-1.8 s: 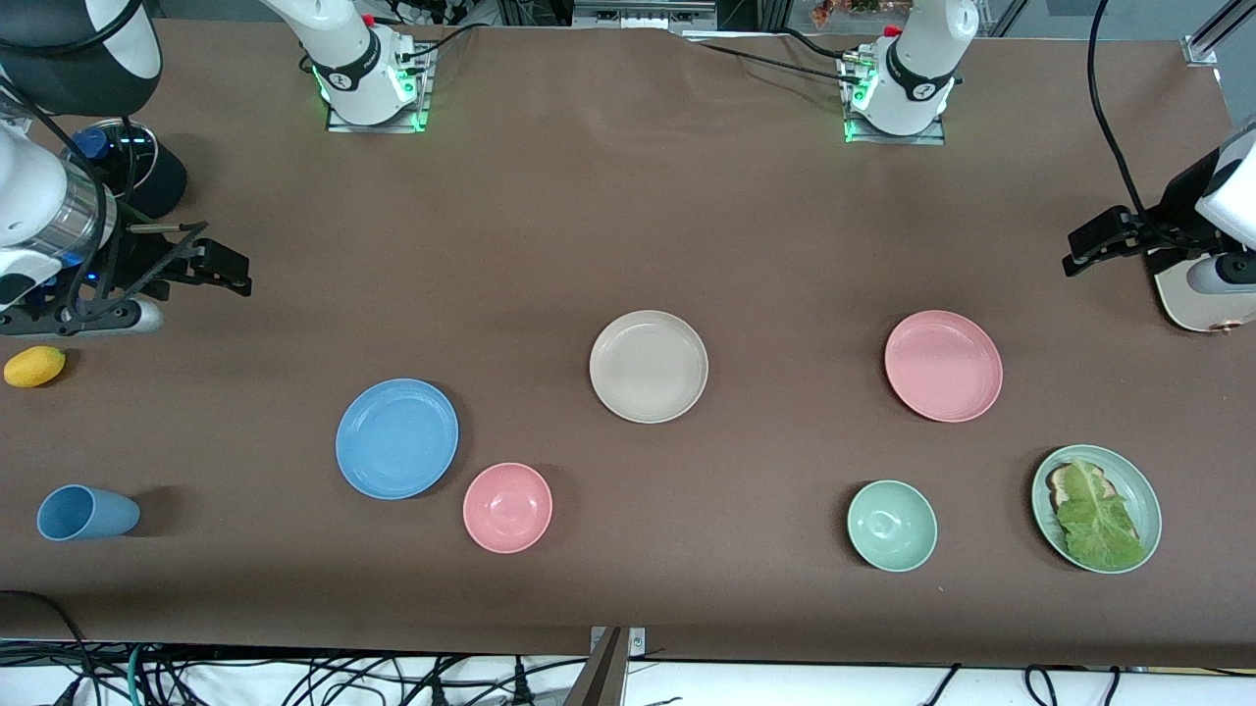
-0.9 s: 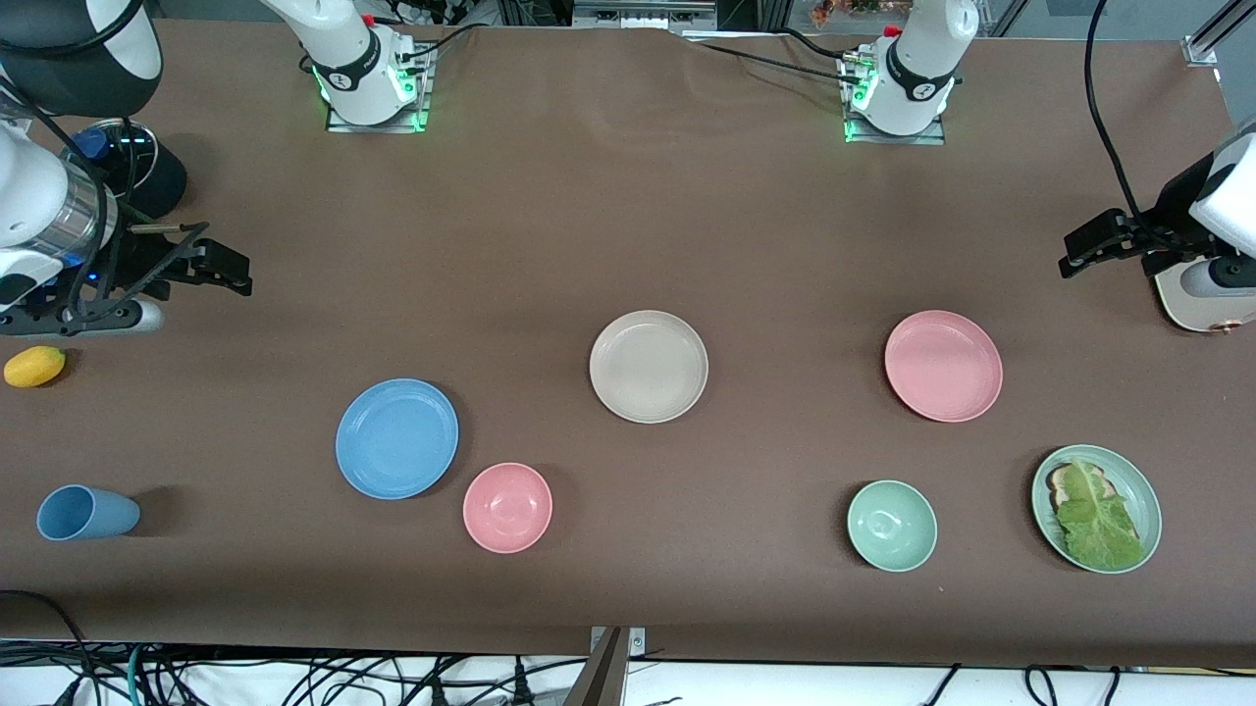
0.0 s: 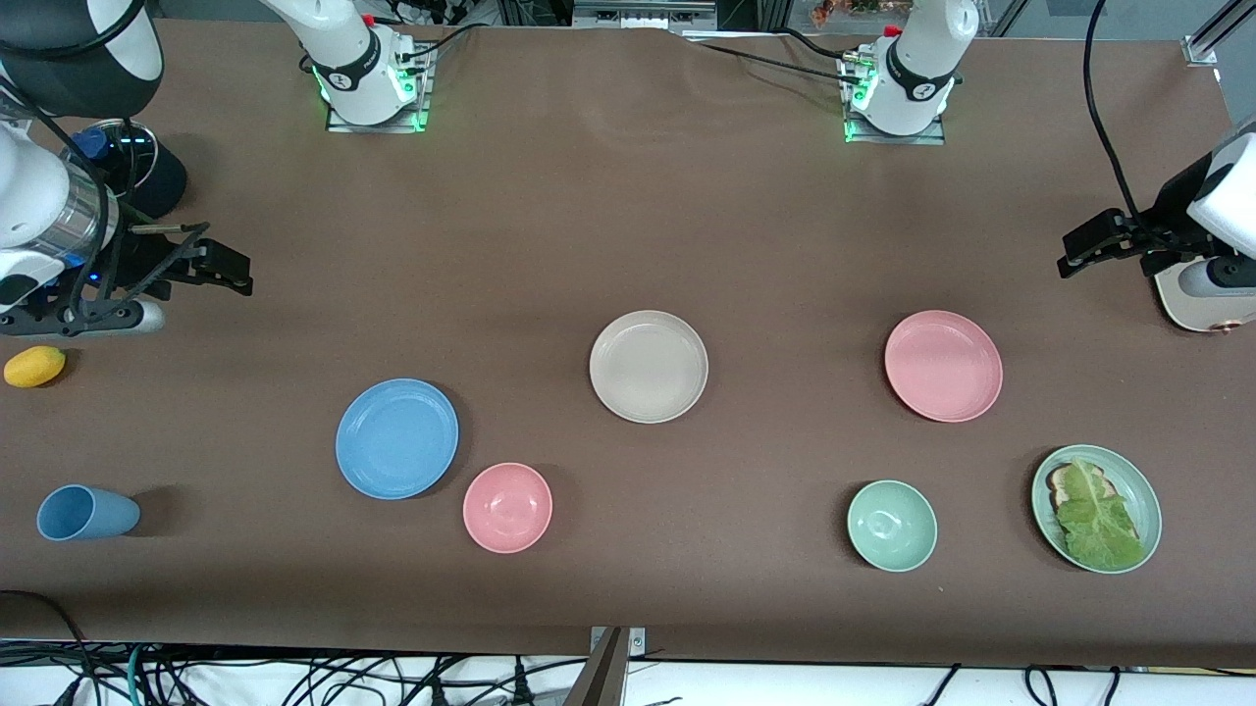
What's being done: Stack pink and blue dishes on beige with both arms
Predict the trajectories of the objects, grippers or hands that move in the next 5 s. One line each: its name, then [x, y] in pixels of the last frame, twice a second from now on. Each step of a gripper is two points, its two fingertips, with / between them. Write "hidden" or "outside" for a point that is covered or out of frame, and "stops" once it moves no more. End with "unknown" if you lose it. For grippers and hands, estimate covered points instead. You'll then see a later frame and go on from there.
pink plate: [944, 365] [944, 365] [944, 365] [944, 365] [944, 365] [944, 365] [944, 365] [944, 365] [944, 365] [941, 365] [903, 370]
robot's left gripper: [1063, 269]/[1140, 268] [1062, 269]/[1139, 268] [1058, 271]/[1135, 270] [1035, 295]/[1106, 293] [1060, 314]/[1128, 305] [989, 349]/[1046, 341] [959, 370]/[1011, 365] [984, 353]/[1034, 353] [975, 350]/[1002, 349] [986, 357]/[993, 357] [960, 356]/[962, 355]

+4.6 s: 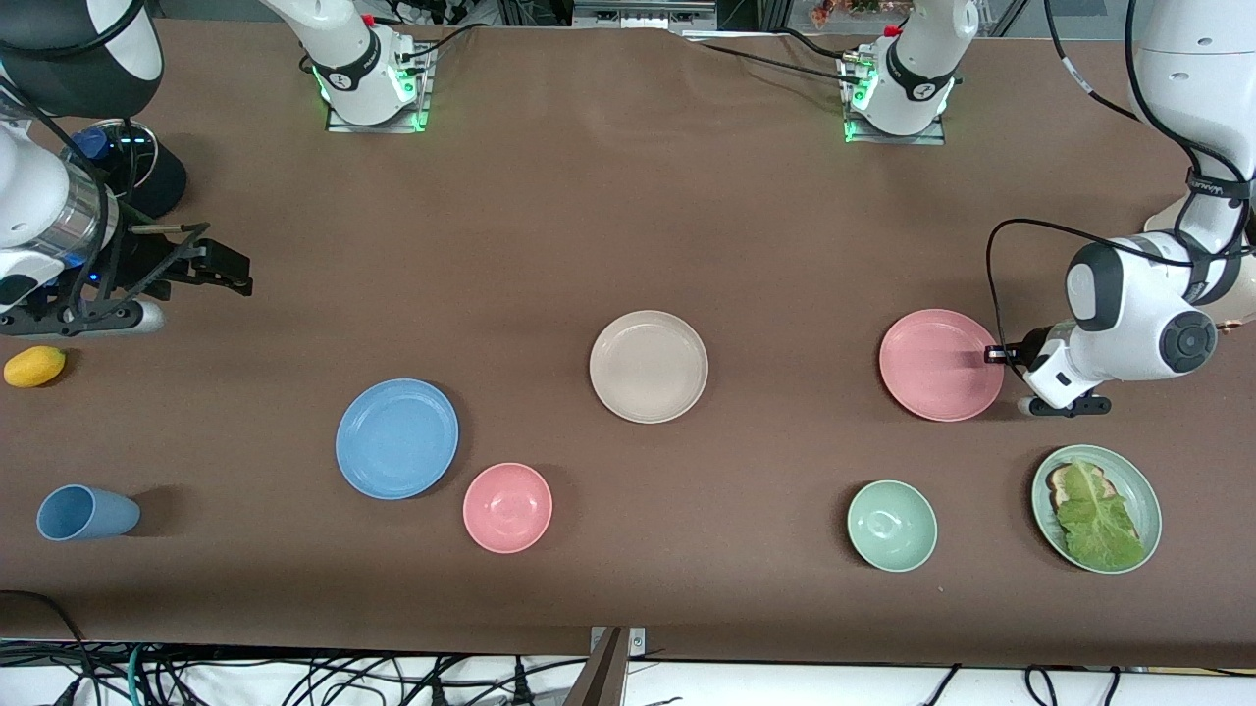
pink plate: [940, 365] [891, 370] [782, 365] [676, 360] [658, 363] [648, 367] stops
robot's left gripper: [987, 357]/[994, 357] [947, 356]/[950, 356] [839, 345]/[841, 345] [727, 338]/[730, 338] [704, 338]/[713, 336] [696, 356]/[739, 345] [786, 386]/[836, 368] [885, 392]/[937, 378] [970, 383]/[1029, 381] [1046, 340]/[1112, 335] [1051, 294]/[1126, 294]
robot's right gripper: [172, 293]/[246, 288] [172, 293]/[246, 289] [172, 293]/[246, 289] [172, 293]/[246, 289] [172, 293]/[246, 289] [172, 293]/[246, 289] [172, 307]/[245, 304] [212, 330]/[280, 326] [248, 381]/[310, 377] [296, 429]/[350, 426] [314, 437]/[359, 435]

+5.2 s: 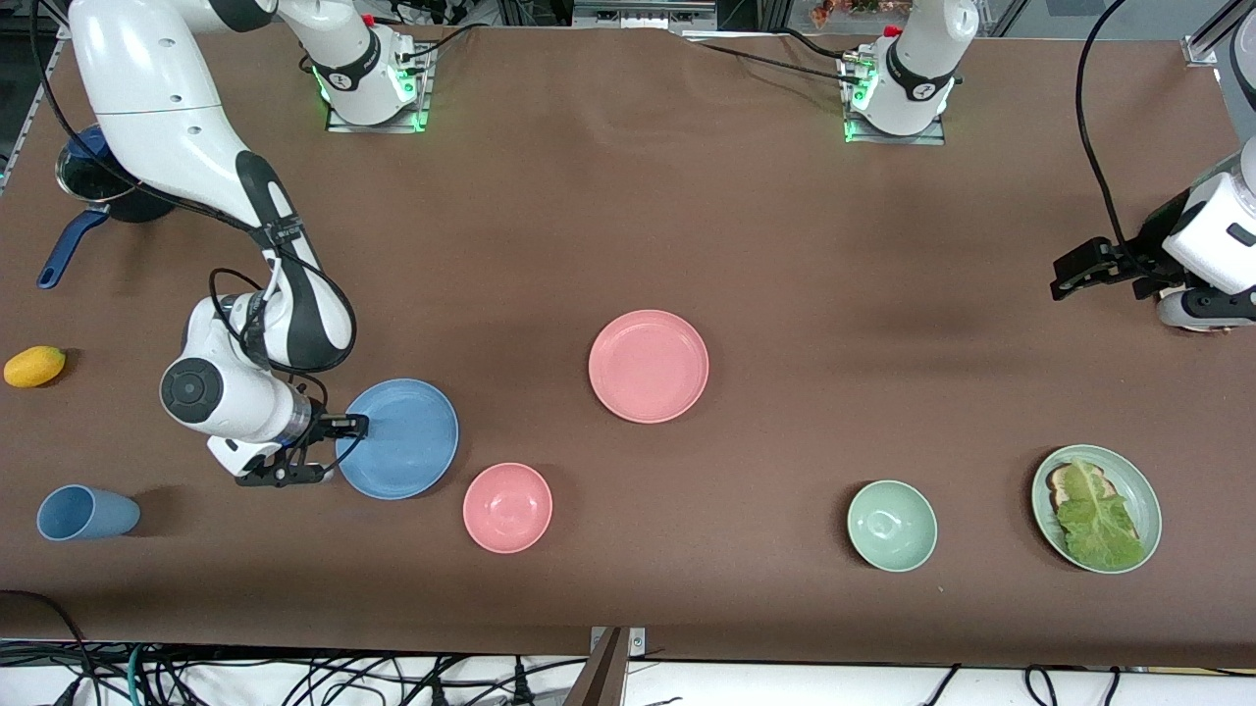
blue plate: [396, 437] [398, 436] [398, 427] [444, 392] [588, 357] [650, 353] [652, 361] stops
robot's left gripper: [1057, 291]/[1133, 290] [1064, 275]/[1141, 274] stops
robot's right gripper: [323, 434]/[360, 433] [340, 435]/[346, 435] [334, 432]/[337, 432] [375, 398]/[378, 397] [538, 348]/[541, 348] [590, 341]/[593, 342] [592, 348]/[594, 348] [579, 359]/[600, 362] [465, 388]/[520, 402] [344, 372]/[406, 383] [261, 312]/[332, 320]

